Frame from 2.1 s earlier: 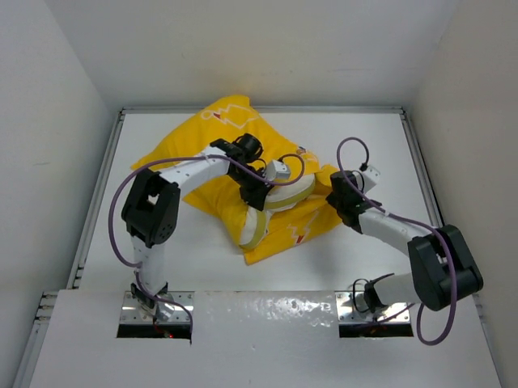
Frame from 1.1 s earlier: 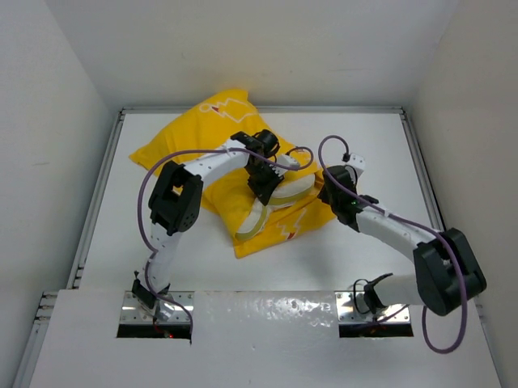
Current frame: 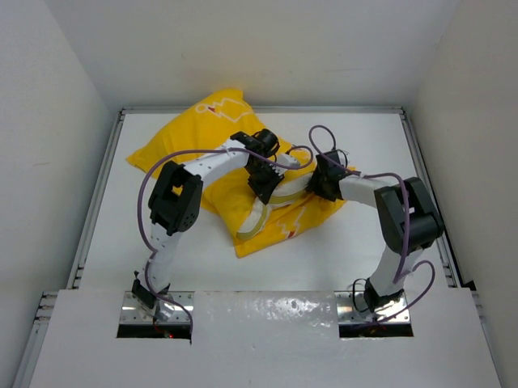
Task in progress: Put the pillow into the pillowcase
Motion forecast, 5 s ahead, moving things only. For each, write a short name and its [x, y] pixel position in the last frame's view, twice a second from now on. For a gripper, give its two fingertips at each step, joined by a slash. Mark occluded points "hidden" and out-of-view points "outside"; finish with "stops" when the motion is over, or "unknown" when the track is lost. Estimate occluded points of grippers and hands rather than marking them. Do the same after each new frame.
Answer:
yellow Pikachu pillowcase: [240, 171] [249, 171] [247, 167] [248, 157] [250, 155] [253, 155] [253, 154] [252, 154] [252, 151] [257, 151] [262, 153]
white pillow with green band: [246, 175] [256, 178] [258, 172] [255, 162] [258, 162] [261, 160] [261, 159] [261, 157] [261, 151] [264, 149] [265, 153]
robot's left gripper: [266, 202]/[267, 203] [271, 209]/[271, 210] [281, 199]/[283, 204] [282, 170]/[298, 187] [264, 186]/[278, 204] [278, 184]/[279, 185] [281, 182]/[283, 183] [283, 182]/[284, 183] [283, 166]/[284, 167] [287, 152]/[288, 152] [292, 177]/[293, 178]
robot's right gripper: [312, 190]/[323, 195] [333, 191]/[333, 191] [322, 175]/[322, 175] [311, 166]/[311, 166] [313, 152]/[313, 152] [316, 165]/[339, 173] [311, 186]/[331, 197] [326, 185]/[327, 186] [323, 183]/[323, 183] [312, 198]/[312, 198] [303, 182]/[303, 182]

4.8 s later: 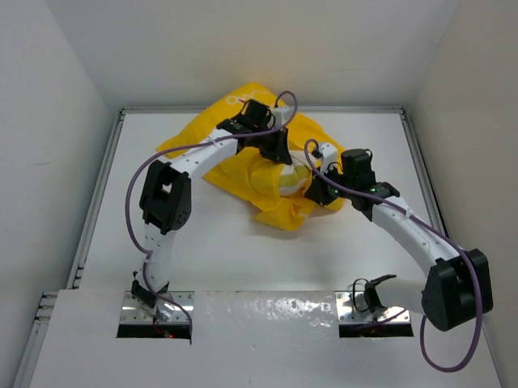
yellow Pikachu pillowcase: [258, 152] [267, 155] [273, 158] [277, 158] [278, 156] [279, 154] [271, 125] [240, 137] [250, 135] [263, 137] [256, 180]
robot's left gripper: [290, 161]/[291, 162] [291, 177]/[297, 182] [247, 97]/[271, 111] [200, 159]/[223, 167] [168, 168]/[191, 176] [182, 167]/[186, 168] [163, 128]/[164, 128] [68, 3]/[70, 3] [80, 30]/[82, 30] [83, 41]/[85, 42] [117, 80]/[119, 80]
robot's right gripper: [304, 195]/[304, 195] [310, 164]/[310, 164] [301, 142]/[322, 145] [332, 158]/[360, 160] [330, 232]/[355, 234] [328, 221]/[333, 221] [345, 170]/[345, 170] [417, 75]/[417, 75] [417, 94]/[417, 94] [429, 107]/[429, 107] [380, 118]/[380, 118]

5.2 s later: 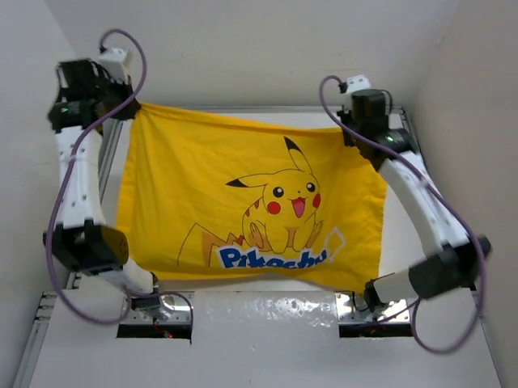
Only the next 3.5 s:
robot's left gripper: [136, 106]/[137, 106] [125, 137]/[145, 132] [125, 136]/[144, 133] [142, 174]/[159, 172] [142, 169]/[158, 168] [132, 163]/[150, 160] [67, 164]/[91, 155] [81, 175]/[103, 167]
robot's right gripper: [353, 130]/[354, 130] [342, 127]/[366, 127] [340, 153]/[340, 153] [323, 162]/[323, 162] [346, 117]/[346, 117] [362, 129]/[372, 133] [381, 187]/[408, 204] [388, 198]/[412, 219]

